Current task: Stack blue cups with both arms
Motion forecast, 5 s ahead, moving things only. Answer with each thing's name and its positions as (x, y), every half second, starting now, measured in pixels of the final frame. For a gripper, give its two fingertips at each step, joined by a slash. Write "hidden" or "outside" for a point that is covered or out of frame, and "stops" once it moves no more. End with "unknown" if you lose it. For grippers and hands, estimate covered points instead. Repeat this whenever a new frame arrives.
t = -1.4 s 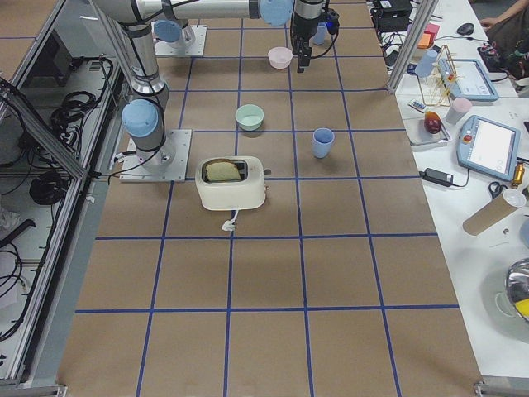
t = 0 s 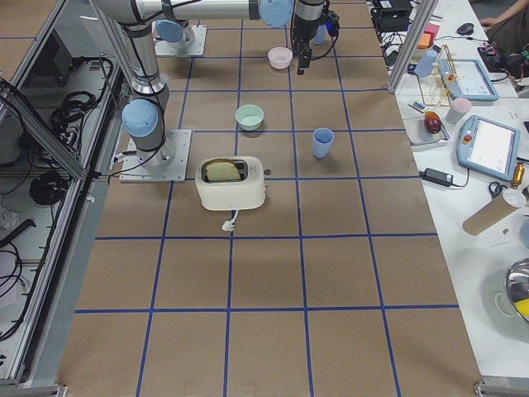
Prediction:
blue cup: (322, 142) (322, 142) (322, 142) (322, 142) (322, 142) (322, 142) (321, 143) (320, 136) (316, 117) (305, 80) (296, 61)
blue cup: (318, 33) hidden hidden hidden hidden (295, 76) (289, 79) stops
right gripper: (301, 74)/(301, 69) (311, 92)/(311, 87) (320, 110)/(320, 105) (331, 134)/(330, 127) (332, 144)/(331, 137) (331, 151)/(329, 144) (327, 154)/(326, 147) (325, 143)/(324, 138) (319, 121)/(318, 117) (306, 83)/(306, 78) (297, 64)/(297, 60)
left gripper: outside outside outside (332, 40)/(331, 36) (315, 60)/(314, 56) (300, 76)/(299, 71) (302, 74)/(301, 68) outside outside outside outside

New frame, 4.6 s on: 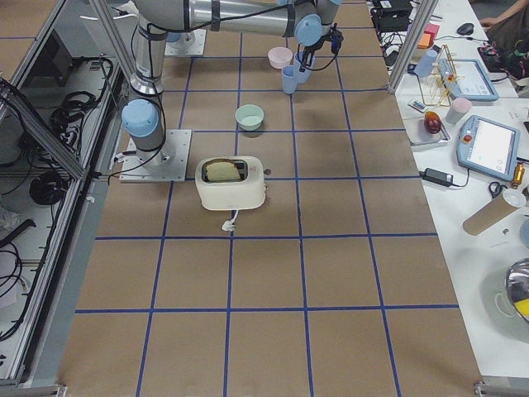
blue cup: (302, 69) (294, 58) (292, 62) (291, 67) (290, 72) stops
right gripper: (303, 71)/(303, 67) (294, 62)/(294, 57) (292, 62)/(292, 58) (291, 64)/(291, 60) (290, 67)/(290, 62) (294, 70)/(294, 64) (298, 73)/(298, 67) (303, 76)/(303, 70) (300, 80)/(300, 74) (298, 78)/(298, 72) (297, 75)/(297, 69)

